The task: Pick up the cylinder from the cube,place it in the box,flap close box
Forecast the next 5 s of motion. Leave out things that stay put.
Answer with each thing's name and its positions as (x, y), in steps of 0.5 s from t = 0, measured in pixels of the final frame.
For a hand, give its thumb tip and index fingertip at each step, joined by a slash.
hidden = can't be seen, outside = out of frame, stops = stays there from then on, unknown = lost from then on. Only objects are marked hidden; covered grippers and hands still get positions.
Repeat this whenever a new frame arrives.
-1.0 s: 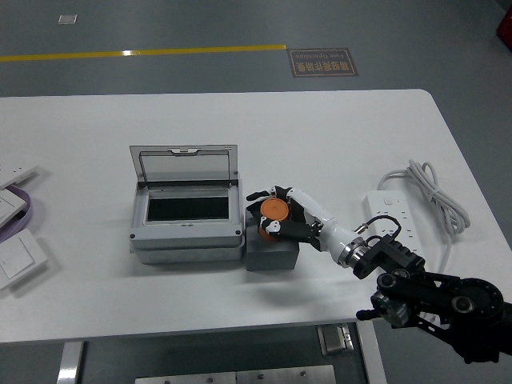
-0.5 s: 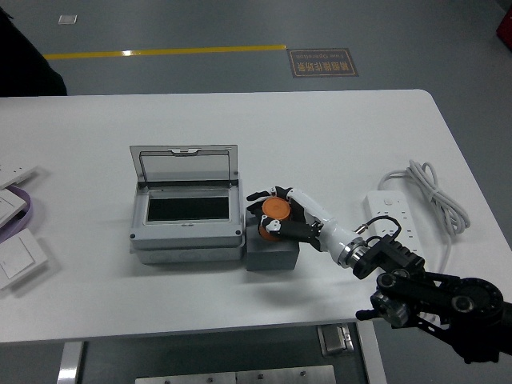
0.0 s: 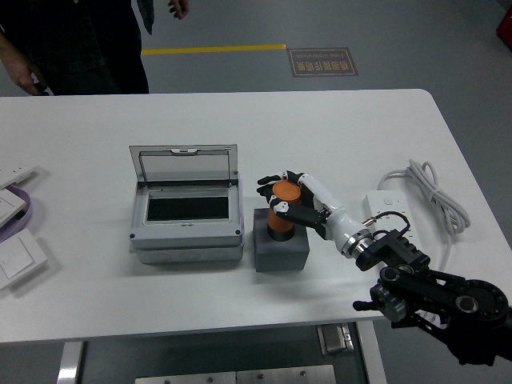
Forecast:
orange cylinder: (283, 207) (274, 171) (211, 168) (181, 190) (189, 206) (201, 208) (204, 211) (193, 212) hidden hidden hidden
white and black robot hand: (270, 201)/(258, 182) (261, 167)/(249, 151) (181, 162)/(170, 148) (145, 198)/(132, 186) (158, 222)/(148, 192) (173, 222)/(161, 198) (174, 223)/(158, 202) (162, 234)/(154, 171) (143, 208)/(143, 134) (152, 165)/(148, 120) (175, 150)/(174, 123)
human hand on the left: (45, 85)/(42, 95) (107, 91)/(98, 99) (143, 124)/(122, 160) (162, 143)/(133, 182) (162, 145)/(134, 183) (162, 145)/(134, 185) (162, 145)/(134, 185) (162, 145)/(134, 185) (158, 142)/(134, 185) (162, 146)/(134, 185) (162, 146)/(134, 185)
human hand on the right: (178, 14)/(182, 18) (259, 82)/(265, 87) (232, 123)/(253, 146) (220, 143)/(243, 180) (221, 144)/(242, 183) (221, 144)/(242, 184) (222, 144)/(242, 184) (222, 144)/(242, 182) (221, 143)/(244, 178) (222, 144)/(242, 184) (221, 144)/(242, 184)

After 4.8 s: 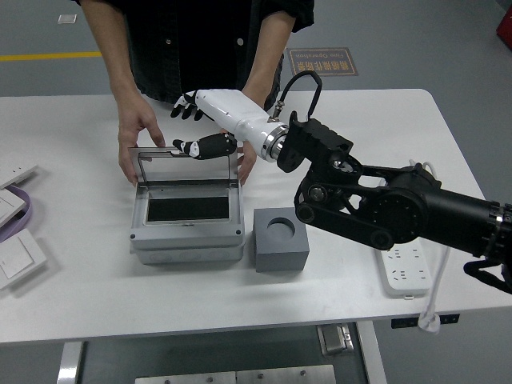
transparent hinged box lid: (185, 165) (185, 165) (184, 168) (183, 182) (182, 200) stops
white and black robot hand: (174, 143)/(172, 115) (177, 159)/(176, 134) (175, 170)/(175, 146) (174, 187)/(173, 163) (189, 182)/(189, 161) (256, 138)/(255, 117) (345, 110)/(340, 85) (356, 111)/(352, 87) (362, 95)/(356, 89) (362, 91)/(354, 90) (360, 91)/(352, 91)
human hand on the left: (162, 146)/(134, 185) (162, 146)/(134, 185) (163, 147)/(134, 184) (163, 149)/(131, 184) (133, 118)/(113, 148) (90, 70)/(91, 96) outside outside outside outside outside
human hand on the right: (222, 144)/(242, 184) (220, 145)/(242, 184) (222, 143)/(242, 184) (223, 145)/(247, 178) (225, 130)/(248, 144) (229, 100)/(239, 106) outside outside outside outside outside

